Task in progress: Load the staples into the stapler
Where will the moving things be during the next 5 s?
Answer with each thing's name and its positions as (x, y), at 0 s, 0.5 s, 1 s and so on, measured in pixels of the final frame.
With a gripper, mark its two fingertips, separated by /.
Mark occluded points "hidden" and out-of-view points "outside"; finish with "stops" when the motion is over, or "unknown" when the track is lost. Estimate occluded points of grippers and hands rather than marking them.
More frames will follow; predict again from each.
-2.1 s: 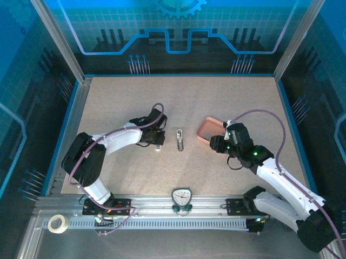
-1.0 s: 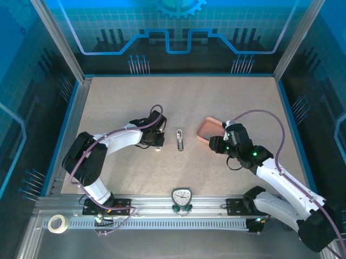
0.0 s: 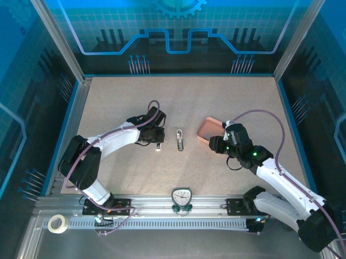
robot's left gripper: (157, 138)/(159, 138) (157, 139)/(159, 139) (157, 141)/(159, 141) (157, 143)/(159, 143) (156, 141)/(158, 141) (157, 141)/(159, 141) (157, 142)/(158, 142) (157, 143)/(159, 143) (155, 143)/(159, 144) (154, 133)/(163, 135) (162, 119)/(171, 123)

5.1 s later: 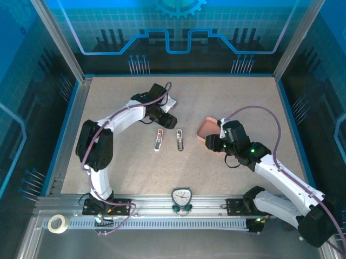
robot's left gripper: (164, 120)/(173, 125) (163, 125)/(171, 130) (164, 129)/(169, 133) (161, 137)/(163, 139) (155, 137)/(161, 141) (155, 143)/(163, 147) (156, 141)/(161, 144) (157, 143)/(159, 144) (156, 145)/(158, 147) (154, 142)/(161, 146) (169, 124)/(179, 129)
robot's right gripper: (207, 139)/(213, 139) (207, 140)/(213, 139) (207, 139)/(214, 139) (207, 139)/(214, 139) (208, 139)/(214, 139) (208, 139)/(214, 139) (208, 139)/(214, 138) (208, 139)/(214, 138) (208, 139)/(214, 139) (206, 139)/(212, 139) (200, 142)/(206, 142)

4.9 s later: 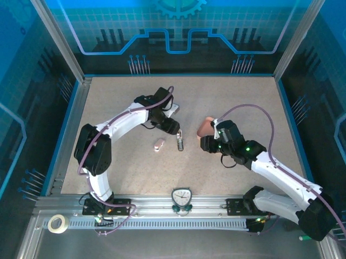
grey mini stapler: (180, 140) (180, 140) (180, 140) (180, 141) (180, 144) (181, 146) stops
robot's left gripper: (165, 127)/(175, 131) (178, 125)/(186, 127) (181, 126)/(187, 127) (181, 133)/(185, 134) (181, 135)/(187, 137) (183, 135)/(188, 137) (182, 142)/(186, 144) (174, 131)/(183, 133) (163, 129)/(173, 130) (163, 129)/(173, 130) (156, 132)/(168, 132)
robot's right gripper: (202, 141)/(208, 141) (190, 150)/(196, 151) (187, 152)/(191, 153) (187, 152)/(191, 152) (187, 152)/(191, 152) (187, 151)/(190, 152) (188, 149)/(192, 150) (188, 141)/(194, 142) (185, 144)/(189, 144) (184, 147)/(187, 147) (185, 140)/(191, 140)

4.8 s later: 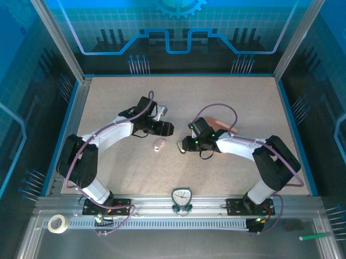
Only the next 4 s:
pink mini stapler: (159, 145) (159, 145) (160, 145) (167, 147) (170, 147) stops
robot's left gripper: (161, 130)/(172, 132) (152, 137)/(163, 136) (156, 145)/(164, 144) (168, 147)/(176, 147) (156, 127)/(170, 127) (109, 118)/(130, 116) (108, 125)/(127, 124) (107, 122)/(126, 120) (108, 122)/(126, 120)
robot's right gripper: (184, 146)/(190, 146) (191, 133)/(198, 133) (196, 136)/(202, 137) (199, 135)/(206, 135) (216, 126)/(228, 127) (236, 130)/(255, 133) (230, 125)/(249, 125) (224, 120)/(242, 118) (224, 120)/(241, 118)

